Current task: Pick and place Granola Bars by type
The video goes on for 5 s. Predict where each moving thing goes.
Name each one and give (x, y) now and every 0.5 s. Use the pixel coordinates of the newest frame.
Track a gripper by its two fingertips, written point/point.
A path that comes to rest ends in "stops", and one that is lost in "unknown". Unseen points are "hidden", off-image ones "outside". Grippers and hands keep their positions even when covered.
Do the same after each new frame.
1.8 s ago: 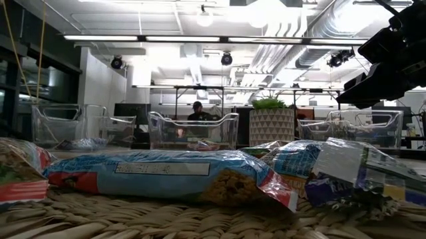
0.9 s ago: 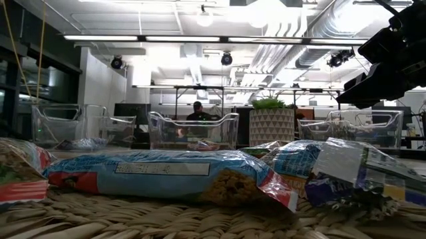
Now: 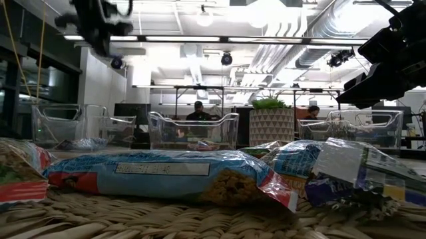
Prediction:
blue-wrapped granola bar: (109, 58) (106, 101) (107, 118) (106, 130) (101, 135) stops
robot's left gripper: (103, 54)/(105, 54) (98, 99)/(101, 99) (101, 113)/(103, 113) (92, 131)/(95, 131) (90, 133)/(98, 133) (99, 113)/(112, 111) (116, 81)/(126, 74) outside outside outside outside

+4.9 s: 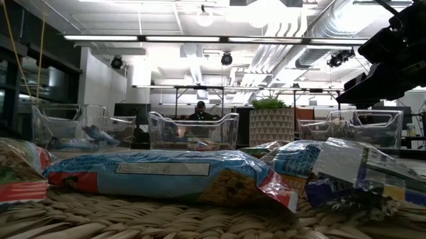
granola bar with red ends: (15, 171) (15, 171) (15, 171) (15, 171) (15, 171) (15, 171) (16, 169) (20, 153) (21, 59) hidden hidden
robot's left gripper: outside outside outside outside (88, 102)/outside (84, 150)/outside (66, 169)/outside (35, 172)/(1, 174) (17, 119)/outside outside outside

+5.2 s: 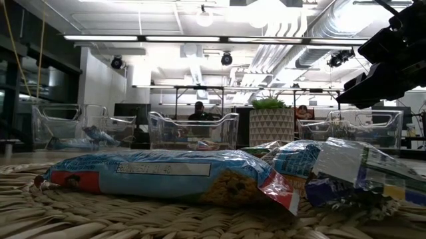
granola bar with red ends: hidden hidden hidden (202, 4) (198, 40) (202, 79) (198, 100) (196, 115) (194, 131) (179, 143) (176, 145)
robot's left gripper: outside outside outside (195, 4)/(197, 2) (186, 46)/(187, 45) (193, 83)/(193, 82) (188, 102)/(191, 101) (189, 113)/(192, 112) (189, 125)/(192, 124) (189, 125)/(202, 122) (198, 88)/(210, 82)

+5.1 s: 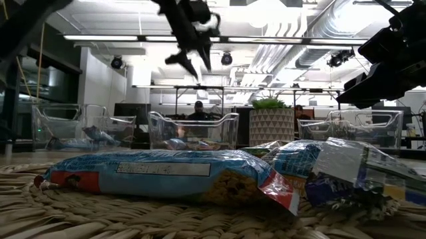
robot's left gripper: (196, 78)/(208, 71) (186, 21)/(194, 8) outside outside outside outside outside (106, 49)/(64, 24) (138, 74)/(83, 53) (139, 83)/(70, 79) (158, 103)/(98, 108)

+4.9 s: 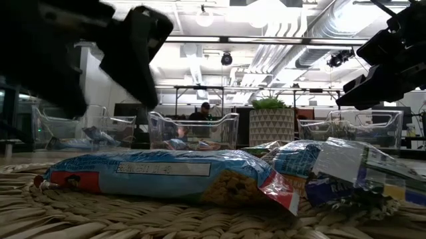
light blue chocolate chip granola bar: (171, 177) (171, 177) (167, 177) (167, 179) (167, 179) (164, 175) (154, 158) (142, 111) hidden hidden hidden
purple and white granola bar: (366, 178) (366, 178) (366, 178) (369, 178) (369, 178) (365, 178) (345, 176) stops
blue and orange peanut granola bar: (300, 167) (300, 167) (300, 167) (302, 167) (302, 167) (298, 167) (285, 167) (279, 168) stops
robot's left gripper: (152, 102)/(91, 108) (157, 126)/(101, 140) (152, 152)/(92, 169) (147, 155)/(85, 171) (134, 176)/(71, 193) (120, 181)/(82, 191) (118, 168)/(86, 176) (78, 155)/(45, 156) outside outside outside

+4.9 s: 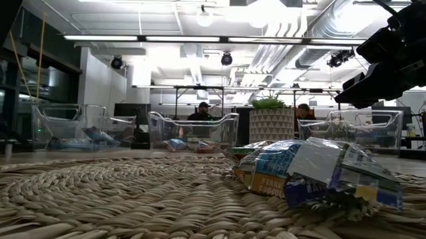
granola bar with red ends: (176, 145) (176, 145) (176, 145) (176, 145) (176, 145) (176, 145) (178, 145) (182, 145) (182, 145) (186, 145) (186, 145)
light blue chocolate chip granola bar: hidden hidden hidden hidden (181, 90) (181, 101) (185, 119) (188, 127) (192, 140) (198, 144) (198, 144)
clear plastic bin: (193, 132) (193, 132) (193, 132) (193, 132) (193, 132) (193, 132) (196, 133) (200, 133) (201, 133) (206, 133) (206, 133)
robot's left gripper: outside outside outside (186, 23)/(189, 21) (175, 75)/(179, 72) (175, 97)/(179, 94) (182, 117)/(186, 114) (185, 125)/(190, 122) (186, 125)/(195, 119) (197, 108)/(206, 99) (200, 51)/(203, 37)

